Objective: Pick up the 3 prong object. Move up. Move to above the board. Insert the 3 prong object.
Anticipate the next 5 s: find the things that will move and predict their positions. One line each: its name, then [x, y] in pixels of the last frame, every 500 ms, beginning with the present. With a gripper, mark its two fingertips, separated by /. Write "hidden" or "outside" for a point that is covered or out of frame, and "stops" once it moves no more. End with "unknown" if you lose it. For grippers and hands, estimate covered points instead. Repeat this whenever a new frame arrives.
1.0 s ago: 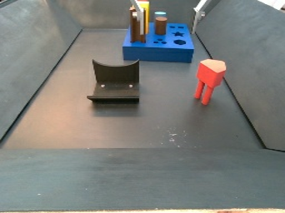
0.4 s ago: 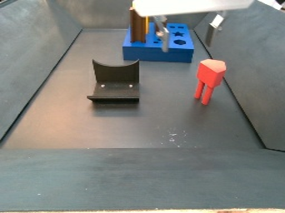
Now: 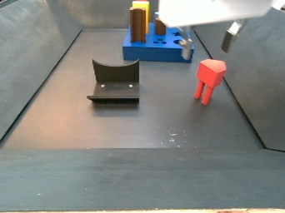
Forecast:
red three-prong peg: [209, 80] [209, 80] [209, 80] [209, 80] [208, 78] [207, 75] [207, 65] [208, 44] [208, 16] hidden hidden
gripper: [190, 58]/[223, 52] [205, 68]/[233, 62] [197, 76]/[224, 69] [202, 77]/[219, 73] [204, 76]/[216, 73] [200, 73]/[213, 70] [203, 62]/[216, 59] [204, 37]/[217, 34] [204, 7]/[218, 5] outside outside

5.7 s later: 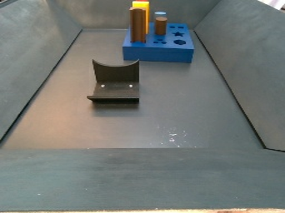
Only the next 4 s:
red three-prong peg: hidden hidden [163, 0] [162, 10] [160, 22] [160, 23] [160, 24] [160, 27] [160, 33]
gripper: outside outside outside [155, 2]/[166, 4] [157, 17]/[167, 19] [158, 18]/[168, 21] [158, 17]/[168, 20] [156, 22]/[166, 25] [157, 30]/[167, 32]

